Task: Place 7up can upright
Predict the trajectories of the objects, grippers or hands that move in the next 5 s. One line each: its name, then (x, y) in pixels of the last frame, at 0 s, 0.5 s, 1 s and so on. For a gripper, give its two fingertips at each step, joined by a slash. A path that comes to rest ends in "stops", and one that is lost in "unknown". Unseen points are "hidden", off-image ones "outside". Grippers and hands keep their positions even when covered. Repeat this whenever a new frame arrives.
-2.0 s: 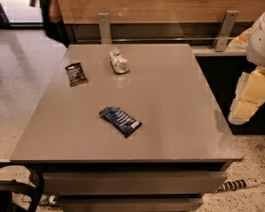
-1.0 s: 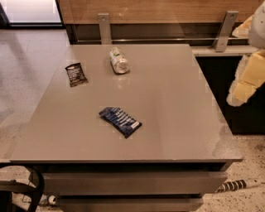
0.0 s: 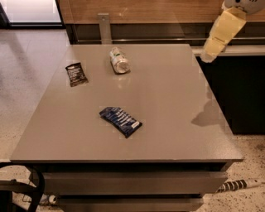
robot gripper with yellow fingers: (206, 60)/(215, 6) (178, 49)/(200, 7) (157, 42)/(200, 13) (141, 40)/(191, 15) (133, 38)/(185, 16) (128, 37)/(182, 17) (123, 36)/(179, 19) (118, 37)/(172, 22) (115, 39)/(166, 26) (111, 42)/(160, 30) (105, 47)/(153, 34)

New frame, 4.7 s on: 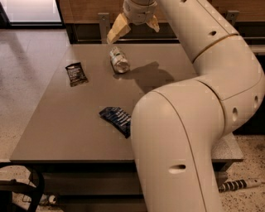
robot gripper with yellow fingers: (109, 43)/(158, 31) (102, 49)/(150, 35) (98, 53)/(145, 38) (98, 54)/(146, 40) (100, 56)/(147, 43) (101, 58)/(146, 47) (99, 58)/(144, 48) (95, 57)/(140, 46) (94, 58)/(138, 46) (94, 59)/(138, 46) (95, 60)/(138, 46)

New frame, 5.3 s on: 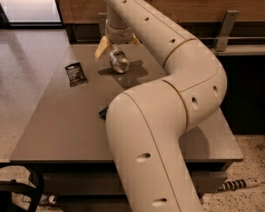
silver and green 7up can: (119, 60) (119, 60) (119, 60) (119, 60) (119, 60) (118, 60) (117, 60) (117, 59) (118, 56) (120, 52) (121, 49)
robot gripper with yellow fingers: (96, 60)/(141, 48) (96, 60)/(140, 50) (95, 62)/(138, 51) (97, 65)/(136, 53) (106, 66)/(128, 58) (107, 66)/(126, 57) (108, 65)/(125, 57) (108, 65)/(126, 56) (108, 63)/(127, 54) (110, 58)/(128, 50) (111, 56)/(130, 47)

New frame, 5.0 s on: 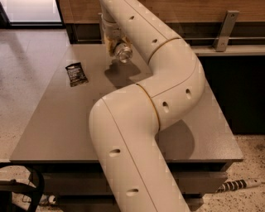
silver and green 7up can: (121, 49) (124, 51) (129, 51) (135, 50) (139, 49) (140, 47) (139, 43) (137, 42) (137, 43) (140, 42) (143, 41)
robot gripper with yellow fingers: (111, 56)/(130, 47) (115, 58)/(133, 49) (119, 58)/(138, 49) (124, 56)/(144, 47) (127, 54)/(146, 46) (128, 51)/(146, 43) (127, 47)/(145, 40) (126, 47)/(143, 38) (126, 47)/(143, 38) (130, 46)/(145, 37) (132, 45)/(146, 34)

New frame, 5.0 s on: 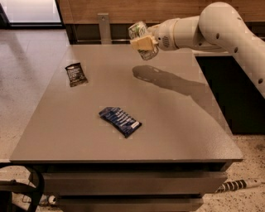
silver and green 7up can: (143, 41) (143, 37) (145, 38) (147, 42) (148, 46) (146, 47) (145, 48) (147, 52) (148, 56) stops
robot gripper with yellow fingers: (132, 45)/(146, 34) (132, 41)/(145, 30) (135, 43)/(146, 31) (138, 47)/(149, 34) (139, 50)/(151, 38) (137, 51)/(148, 39) (136, 53)/(148, 41) (138, 56)/(150, 44) (140, 59)/(152, 48) stops

